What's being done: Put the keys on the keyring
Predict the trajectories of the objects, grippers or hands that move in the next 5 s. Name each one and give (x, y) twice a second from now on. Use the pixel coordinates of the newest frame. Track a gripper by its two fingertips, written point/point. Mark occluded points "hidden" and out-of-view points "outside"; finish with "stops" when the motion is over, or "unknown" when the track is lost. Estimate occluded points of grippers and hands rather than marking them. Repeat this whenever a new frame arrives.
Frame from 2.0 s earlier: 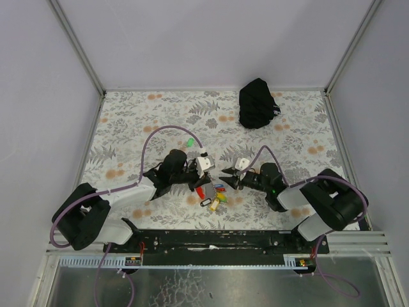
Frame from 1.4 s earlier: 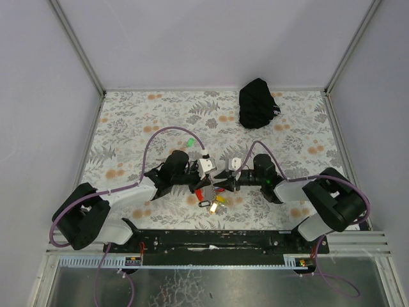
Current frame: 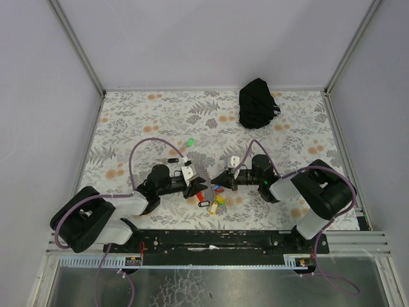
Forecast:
metal keyring with red handle and coloured tags: (209, 193) (210, 192) (209, 193) (209, 193) (209, 188) (206, 186) (201, 187) (195, 189) (195, 190) (196, 192) (198, 193)
robot's left gripper: (207, 182)/(209, 187) (208, 181)/(210, 184) (209, 183)/(209, 184) (210, 182)/(210, 183) (209, 182)/(209, 182) (200, 177)/(200, 177) (191, 178)/(191, 178) (189, 179)/(189, 179) (189, 180)/(189, 180) (190, 181)/(190, 181) (199, 186)/(199, 186)
robot's right gripper: (211, 181)/(211, 181) (211, 180)/(211, 180) (211, 181)/(211, 181) (210, 181)/(210, 181) (210, 182)/(210, 179) (207, 157)/(210, 149) (199, 137)/(205, 131) (185, 146)/(191, 139) (186, 142)/(190, 137) (209, 151)/(212, 149) (234, 175)/(240, 172)

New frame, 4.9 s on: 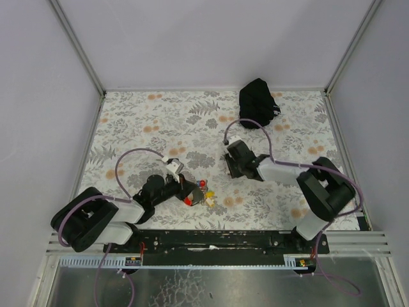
key with green tag: hidden hidden hidden hidden hidden hidden (238, 182) (230, 182) (226, 182) stops
robot's right gripper: (232, 172)/(237, 169) (238, 163)/(247, 158) (235, 177)/(241, 170) (235, 180)/(237, 173) (234, 180)/(236, 173) (235, 178)/(236, 177) (236, 179)/(236, 179) (228, 177)/(228, 177) (225, 176)/(228, 174) (226, 175)/(230, 172) (228, 179)/(230, 177)

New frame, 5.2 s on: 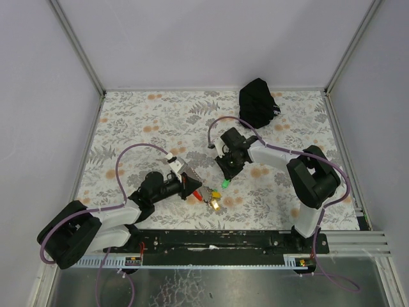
metal keyring with red handle and coloured tags: (203, 190) (203, 191) (205, 190) (207, 188) (209, 188) (210, 190) (212, 192) stops
key with green tag: (226, 183) (226, 183) hidden hidden (227, 170) hidden hidden (219, 198) stops
robot's left gripper: (202, 184)/(203, 184) (202, 185)/(203, 185) (203, 185)/(203, 185) (207, 182)/(207, 183) (209, 183)/(209, 183) (210, 185)/(210, 186) (213, 192)/(213, 192) stops
robot's right gripper: (227, 179)/(229, 177) (228, 179)/(229, 178) (231, 176)/(231, 176) (230, 168)/(230, 168) (229, 165)/(229, 165) (226, 174)/(226, 174) (223, 185)/(223, 185) (221, 190)/(221, 190) stops

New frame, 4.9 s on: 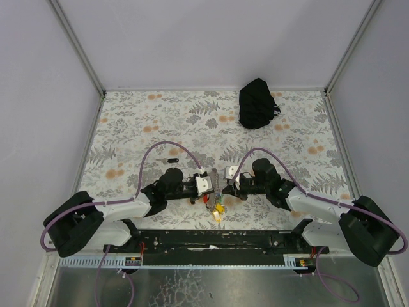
robot's right gripper: (222, 191)/(222, 191) (222, 192)/(222, 192) (221, 191)/(221, 191) (222, 189)/(222, 189) (224, 183)/(224, 183) (221, 189)/(221, 189) (221, 191)/(221, 191) stops

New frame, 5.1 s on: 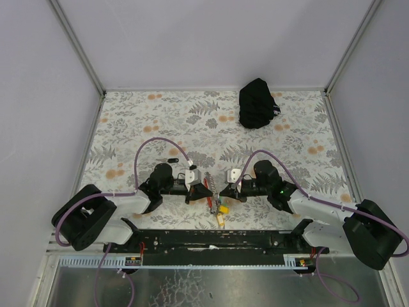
robot's left gripper: (214, 195)/(214, 195) (214, 195)/(214, 196) (215, 195)/(215, 196) (215, 195)/(215, 195) (214, 188)/(214, 189) (213, 187)/(213, 187) (212, 182)/(213, 183) (211, 183)/(214, 186) (213, 185)/(214, 191) (216, 188)/(216, 193) (218, 187)/(218, 191)

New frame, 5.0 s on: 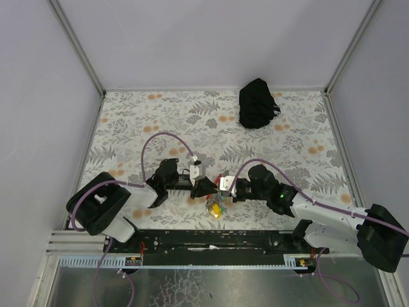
key with green tag: (221, 193) (221, 194) (222, 194) (221, 199) (215, 205) (211, 207) (213, 210) (212, 209) (212, 211) stops
robot's left gripper: (218, 188)/(218, 191) (220, 190)/(220, 190) (219, 188)/(219, 189) (217, 185)/(217, 186) (216, 179)/(216, 179) (216, 176)/(216, 177) (214, 180)/(215, 184) (216, 183)/(216, 188) (219, 186)/(219, 188) stops

